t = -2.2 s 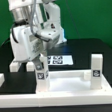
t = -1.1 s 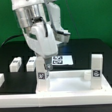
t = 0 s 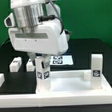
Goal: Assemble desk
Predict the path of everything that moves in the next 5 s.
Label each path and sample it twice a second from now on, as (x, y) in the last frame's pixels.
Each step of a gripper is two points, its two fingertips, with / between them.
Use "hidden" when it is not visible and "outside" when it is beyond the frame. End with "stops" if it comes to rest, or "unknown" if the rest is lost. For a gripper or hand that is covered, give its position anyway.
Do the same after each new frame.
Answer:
gripper: (37, 66)/(44, 67) (40, 65)/(40, 68) (42, 65)/(38, 69) (44, 62)/(36, 70) (50, 52)/(43, 58) (61, 51)/(57, 58) (64, 52)/(61, 59) (66, 57)/(64, 62) (68, 69)/(68, 76) (72, 72)/(73, 80) (72, 75)/(72, 76)

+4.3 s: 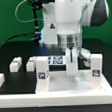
white desk top: (70, 83) (70, 84) (70, 84) (69, 83) (67, 81) (62, 79) (67, 78) (73, 79) (66, 78) (59, 76) (61, 78)
white desk leg: (43, 74) (42, 74) (42, 74) (42, 74) (45, 74) (58, 73) (80, 72) (96, 69) (91, 65) (84, 60) (85, 59)
white desk leg: (96, 72) (96, 72) (96, 72) (96, 72) (93, 68) (87, 60) (86, 56) (80, 56) (66, 55) (48, 55) hidden
gripper: (72, 72)/(73, 80) (72, 74)/(72, 77) (72, 75)/(73, 76) (72, 75)/(73, 76) (66, 73)/(66, 74) (52, 72)/(53, 72) (51, 74)/(52, 74) (50, 79)/(52, 79) (45, 80)/(47, 79) (42, 83)/(43, 82) (49, 86)/(50, 85)

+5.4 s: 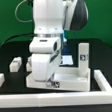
white desk top: (59, 78) (63, 80) (67, 82) (68, 83) (69, 83) (69, 83) stops
white desk leg: (83, 59) (86, 60) (89, 61) (89, 61) (89, 61) (88, 62) stops
gripper: (49, 86)/(50, 85) (59, 90)/(60, 90) (59, 92)/(59, 91) (62, 92)/(62, 91) (63, 92)/(63, 91) (61, 95)/(62, 89) (61, 97)/(62, 87) (59, 89)/(61, 79) (32, 69)/(41, 61) (28, 71)/(43, 65) (5, 59)/(26, 55)

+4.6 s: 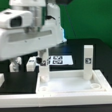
gripper: (24, 72)/(41, 65) (6, 58)/(27, 55) (6, 58)/(26, 56) (10, 59)/(26, 58) (9, 56)/(22, 54) (13, 56)/(26, 55) (16, 59)/(28, 58) (18, 61)/(30, 61) (23, 64)/(35, 64) (24, 65)/(36, 65) (24, 65)/(36, 65)

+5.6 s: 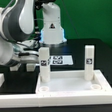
white desk leg: (31, 64) (33, 64) (34, 64) (34, 64) (34, 60) (37, 45) (46, 42) (56, 39) (55, 34) (60, 37) (72, 39)
gripper: (26, 63)/(38, 63) (27, 63)/(37, 63) (29, 63)/(35, 63) (29, 63)/(35, 63) (29, 59)/(34, 59) (30, 42)/(35, 41) (45, 34)/(51, 33) (51, 33)/(58, 32) (50, 27)/(57, 26) (57, 27)/(66, 26) (63, 28)/(72, 28)

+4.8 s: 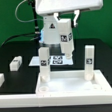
white desk leg: (66, 38) (80, 40) (95, 42) (96, 50) (95, 58) (95, 65) (96, 68) (97, 69) (96, 70) (94, 70) (93, 70)
gripper: (63, 28)/(72, 27) (75, 30)/(85, 29) (91, 31)/(101, 30) (91, 39)/(101, 37) (88, 47)/(98, 46) (90, 54)/(100, 53) (92, 58)/(102, 57) (93, 59)/(103, 58) (92, 59)/(102, 58) (88, 60)/(105, 58) (86, 60)/(108, 58)

